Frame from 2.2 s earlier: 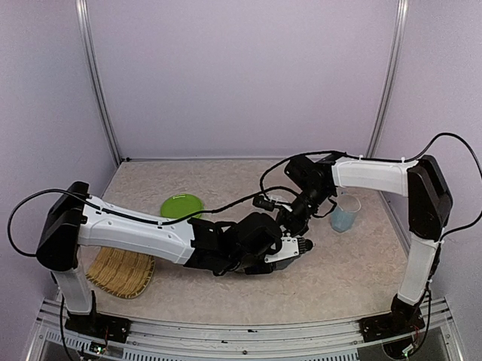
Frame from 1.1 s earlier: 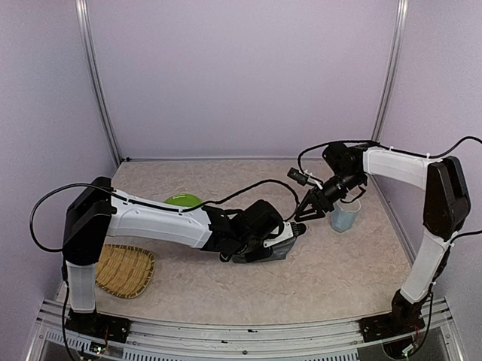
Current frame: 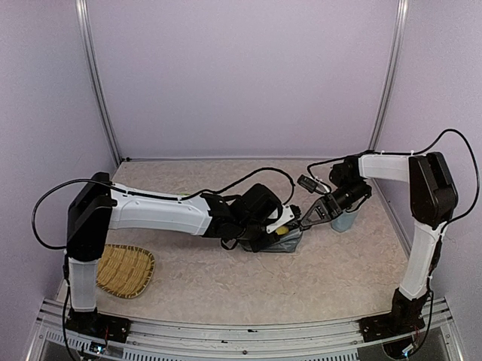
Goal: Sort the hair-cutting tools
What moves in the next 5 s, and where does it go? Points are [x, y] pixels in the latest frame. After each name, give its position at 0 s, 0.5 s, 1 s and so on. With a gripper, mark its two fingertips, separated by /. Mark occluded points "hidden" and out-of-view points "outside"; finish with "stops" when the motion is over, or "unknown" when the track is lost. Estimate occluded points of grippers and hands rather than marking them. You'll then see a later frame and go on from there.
grey zip pouch: [271, 235] [272, 235] [272, 235] [271, 236] [271, 236] [271, 236] [271, 236] [268, 236] [259, 237] stops
yellow sponge: [272, 230] [270, 229] [270, 230] [270, 232] [270, 234] [270, 234] [271, 234] [271, 232] [264, 233] stops
robot's left gripper: [268, 225]/[275, 239] [250, 220]/[262, 240] [218, 205]/[237, 213] [225, 229]/[240, 229] [233, 235]/[241, 235] [237, 237]/[240, 236] [239, 237]/[239, 237] [235, 233]/[235, 233] [228, 233]/[228, 232] [216, 189]/[234, 193] [260, 217]/[264, 219]
robot's right gripper: [303, 224]/[303, 224] [304, 221]/[304, 221] [306, 222]/[306, 222] [281, 206]/[285, 189] [269, 232]/[273, 213] [266, 232]/[268, 216] [270, 234]/[272, 226] [269, 235]/[273, 227] [279, 232]/[286, 215] [296, 225]/[302, 217] [292, 230]/[295, 228]

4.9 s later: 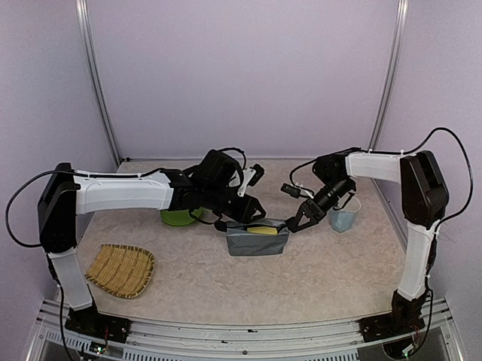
robot's left gripper: [256, 211]/[264, 215] [272, 234]/[272, 234] [271, 234]/[273, 235] [248, 185]/[272, 202] [263, 211]/[270, 211] [275, 232]/[282, 231] [279, 234]/[285, 232] [281, 228]/[284, 227] [282, 228]/[282, 228] [276, 229]/[282, 228] [279, 232]/[285, 230]

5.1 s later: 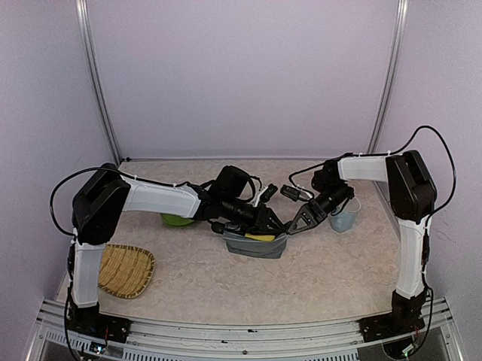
robot's left gripper: [279, 232]/[285, 231] [282, 231]/[283, 231] [281, 230]/[281, 230] [256, 231]/[256, 231] [264, 227]/[270, 225] [273, 234]/[281, 231] [278, 233]/[287, 230] [277, 234]/[286, 231] [277, 233]/[286, 231] [274, 234]/[284, 230] [270, 235]/[281, 231]
robot's right gripper: [290, 232]/[290, 233] [290, 233]/[290, 233] [290, 233]/[290, 233] [292, 229]/[292, 229] [293, 228]/[293, 228] [294, 229]/[294, 229] [294, 229]/[294, 229] [298, 238]/[300, 238] [295, 227]/[295, 230] [289, 234]/[290, 234] [288, 230]/[288, 230]

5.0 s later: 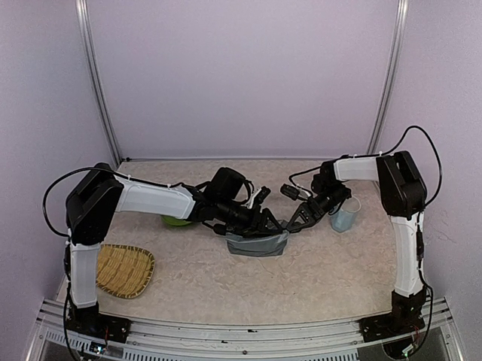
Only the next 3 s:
robot's left gripper: [270, 235]/[281, 231] [277, 234]/[285, 230] [281, 230]/[285, 227] [282, 229]/[282, 229] [270, 232]/[270, 232] [242, 231]/[242, 231] [219, 233]/[226, 232]

